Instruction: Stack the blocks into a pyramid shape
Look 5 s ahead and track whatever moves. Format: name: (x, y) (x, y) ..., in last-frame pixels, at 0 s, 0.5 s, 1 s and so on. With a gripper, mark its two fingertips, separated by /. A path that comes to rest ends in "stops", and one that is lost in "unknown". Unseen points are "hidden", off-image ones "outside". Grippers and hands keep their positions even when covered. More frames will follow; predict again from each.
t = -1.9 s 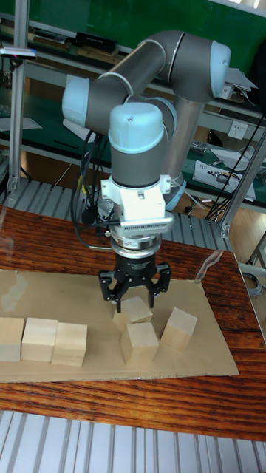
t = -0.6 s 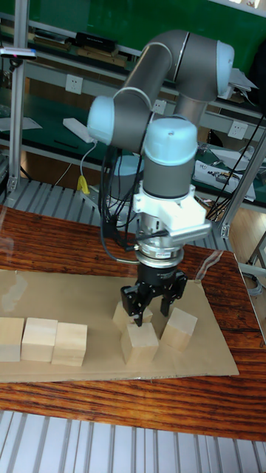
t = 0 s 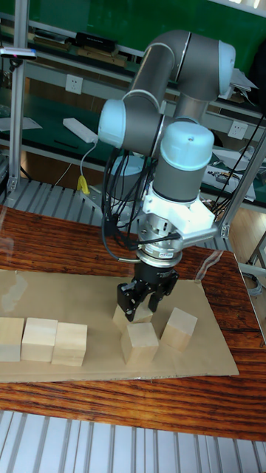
wooden block: (133, 317) (133, 317) (133, 317) (133, 317) (133, 318) (133, 319) (132, 319) (129, 314) (124, 307) (121, 313) (106, 316)
black two-finger gripper: (130, 320)/(153, 311) (127, 317)/(152, 305) (123, 313)/(151, 299) (124, 314)/(152, 302) (126, 316)/(153, 307) (125, 322)/(152, 311) (124, 328)/(150, 315) (120, 325)/(147, 313) (113, 316)/(143, 306) (107, 319)/(140, 317) (89, 320)/(125, 323)

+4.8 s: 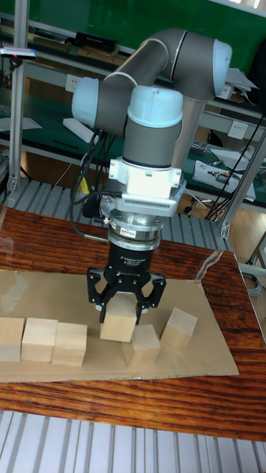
wooden block: (119, 318) (87, 314) (55, 310) (33, 308) (21, 312) (20, 315) (21, 317) (23, 320) (24, 319) stops
black two-finger gripper: (102, 322)/(138, 324) (69, 317)/(106, 320) (36, 313)/(74, 317) (14, 311)/(52, 315) (2, 316)/(41, 319) (1, 320)/(39, 321) (2, 323)/(41, 323) (4, 327)/(42, 326) (4, 327)/(43, 326) (4, 327)/(44, 325) (4, 324)/(46, 323)

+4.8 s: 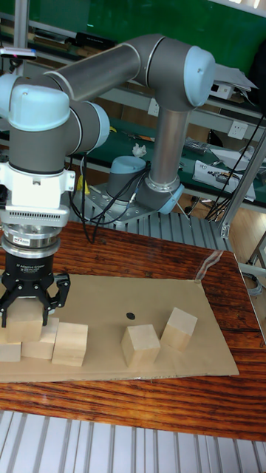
wooden block: (141, 345) (141, 345) (141, 345) (141, 345) (141, 345) (141, 345) (141, 345) (141, 345) (141, 345) (131, 341) (122, 336)
black two-finger gripper: (4, 327)/(44, 325) (3, 321)/(47, 319) (3, 315)/(50, 313) (26, 315)/(73, 314) (65, 319)/(110, 319) (104, 323)/(147, 324) (120, 329)/(162, 328) (122, 336)/(161, 332) (123, 343)/(160, 336) (115, 339)/(150, 333) (106, 336)/(141, 330)

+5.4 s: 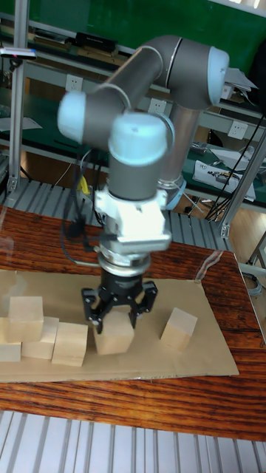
wooden block: (114, 333) (95, 322) (77, 311) (75, 313) (71, 315) (66, 317) (61, 319) (60, 319) (59, 319) (61, 321) (63, 322)
black two-finger gripper: (99, 333)/(133, 328) (79, 321)/(115, 317) (59, 310)/(97, 306) (57, 311)/(95, 308) (53, 313)/(91, 311) (48, 316)/(86, 313) (43, 318)/(82, 316) (42, 318)/(81, 317) (42, 318)/(80, 317) (41, 314)/(82, 313) (40, 311)/(84, 310)

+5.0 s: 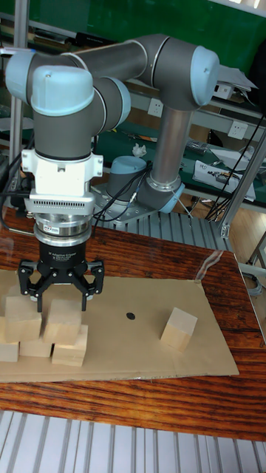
black two-finger gripper: (40, 311)/(84, 310) (47, 307)/(82, 306) (55, 302)/(81, 302) (71, 304)/(87, 304) (91, 306)/(96, 306) (88, 314)/(92, 314) (84, 321)/(88, 322) (82, 326)/(87, 326) (87, 318)/(91, 318) (92, 310)/(95, 311) (86, 302)/(89, 302)

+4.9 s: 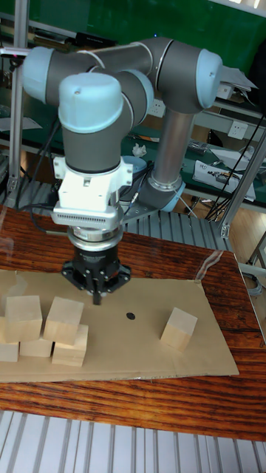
wooden block: (23, 319) (23, 319) (23, 319) (23, 319) (26, 319) (29, 319) (31, 319) stops
black two-finger gripper: (95, 304)/(99, 304) (47, 294)/(51, 293) (8, 286)/(11, 286) (0, 291)/(0, 290) (3, 298)/(5, 297) (6, 305)/(9, 304) (6, 306)/(10, 305) (4, 302)/(8, 302) (24, 304)/(29, 304) (75, 311)/(83, 311) (127, 319)/(138, 319)

